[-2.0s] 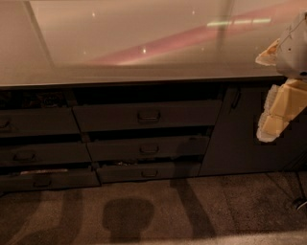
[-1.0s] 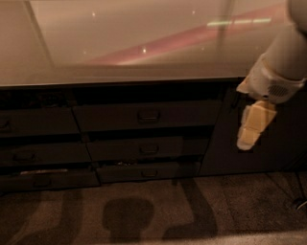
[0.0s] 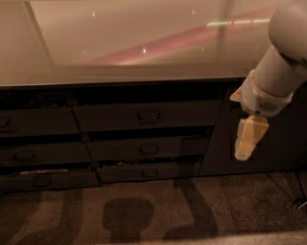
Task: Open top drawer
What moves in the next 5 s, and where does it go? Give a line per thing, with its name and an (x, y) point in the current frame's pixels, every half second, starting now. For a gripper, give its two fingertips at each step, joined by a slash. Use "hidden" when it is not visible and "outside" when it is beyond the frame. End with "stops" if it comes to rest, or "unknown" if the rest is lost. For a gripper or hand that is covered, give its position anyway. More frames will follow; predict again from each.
robot gripper: (241, 157)/(231, 98) (241, 165)/(227, 99) (242, 168)/(226, 100) (232, 165)/(217, 98) (202, 161)/(181, 100) (193, 163)/(170, 105) (185, 166)/(158, 111) (189, 170)/(161, 113) (190, 174)/(162, 115) (193, 167)/(166, 110) (195, 151)/(171, 97)

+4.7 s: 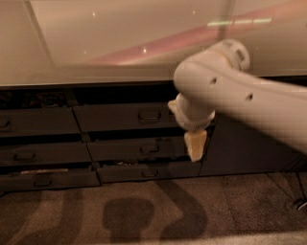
robot gripper: (195, 159)/(169, 104) (195, 147)/(171, 93) (198, 145)/(177, 96) (201, 148)/(182, 103) (201, 149)/(181, 106) (203, 156)/(178, 110) (201, 161)/(175, 115) (200, 164)/(173, 118) (202, 162)/(175, 116) (204, 161)/(176, 116) (202, 162)/(178, 118)

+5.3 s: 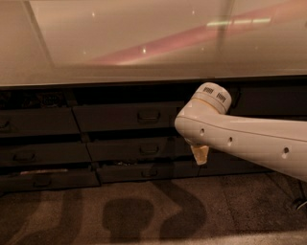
robot gripper: (201, 163)/(180, 121) (200, 163)/(182, 120) (201, 154)/(186, 111) (203, 138)/(190, 96) (206, 134)/(194, 94) (209, 137)/(197, 97) (211, 139)/(200, 100) (212, 139)/(203, 98) (210, 138)/(201, 98) (210, 137)/(202, 98) (211, 136)/(203, 98)

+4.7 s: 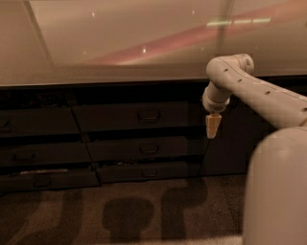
robot gripper: (211, 137)/(202, 98) (211, 136)/(204, 98) (212, 134)/(205, 97) (212, 131)/(206, 99) (210, 124)/(206, 103) (208, 116)/(206, 108) (207, 114)/(206, 110) stops

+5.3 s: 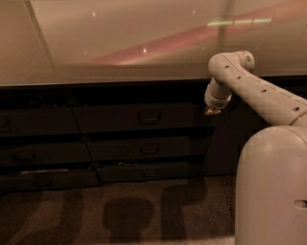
dark drawer with metal handle: (148, 115) (148, 117) (148, 118) (148, 119) (148, 120) (148, 122) (148, 123) (148, 124) stops
robot gripper: (206, 114)/(206, 110) (207, 115)/(206, 111) (209, 115)/(208, 111) (211, 116)/(210, 111) (213, 116)/(212, 111) (214, 120)/(212, 115) (214, 122)/(213, 117) (214, 122)/(213, 117) (214, 124)/(213, 119) stops

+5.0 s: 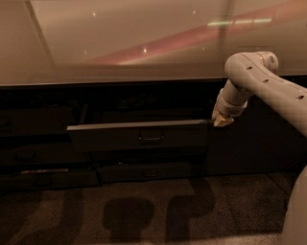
robot gripper: (216, 126)/(214, 121) (216, 125)/(214, 121) (215, 126)/(214, 121) (215, 126)/(213, 121) (215, 126)/(213, 121) (217, 126)/(213, 113) (220, 129)/(212, 92) (216, 117)/(212, 103) (214, 112)/(213, 107) (211, 112)/(209, 110) (199, 117)/(197, 114)

